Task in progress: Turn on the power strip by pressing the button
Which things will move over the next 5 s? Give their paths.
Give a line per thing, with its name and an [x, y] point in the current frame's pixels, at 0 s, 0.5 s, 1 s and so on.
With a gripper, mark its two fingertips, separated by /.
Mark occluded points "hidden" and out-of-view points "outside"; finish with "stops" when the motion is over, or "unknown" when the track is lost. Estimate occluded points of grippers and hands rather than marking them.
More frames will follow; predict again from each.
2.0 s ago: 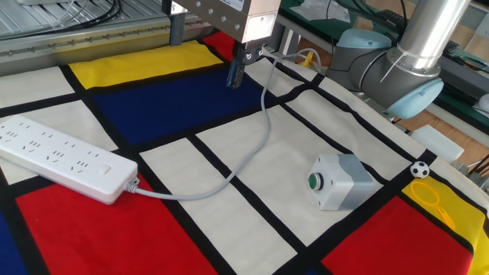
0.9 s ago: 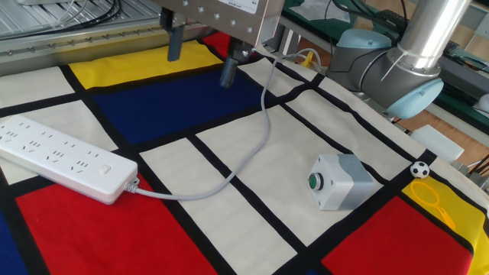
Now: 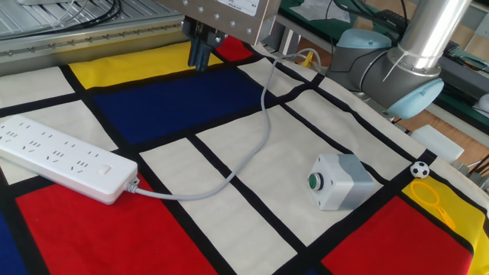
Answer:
gripper: [200, 67]/[195, 65] [203, 70]/[198, 68] [205, 72]/[200, 70] [211, 69]/[207, 66] [204, 69]/[199, 66] [207, 73]/[203, 71] [179, 100]/[175, 98] [144, 145]/[117, 132] [134, 167]/[95, 149] [136, 187]/[84, 162] [146, 195]/[95, 169]

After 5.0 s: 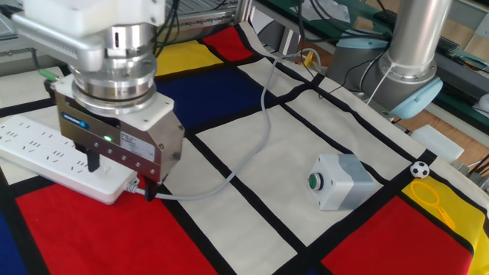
gripper: [147, 195]/[96, 169] [157, 195]/[107, 169] [158, 192]/[108, 166] [157, 193]/[108, 167] stops

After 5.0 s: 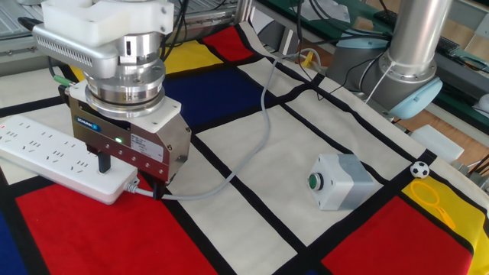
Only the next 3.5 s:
gripper: [157, 195]/[108, 170] [157, 195]/[108, 171] [158, 196]/[109, 171] [158, 195]/[108, 170] [157, 190]/[108, 165] [160, 160]/[106, 135] [177, 135]/[121, 111] [182, 132]/[127, 107]

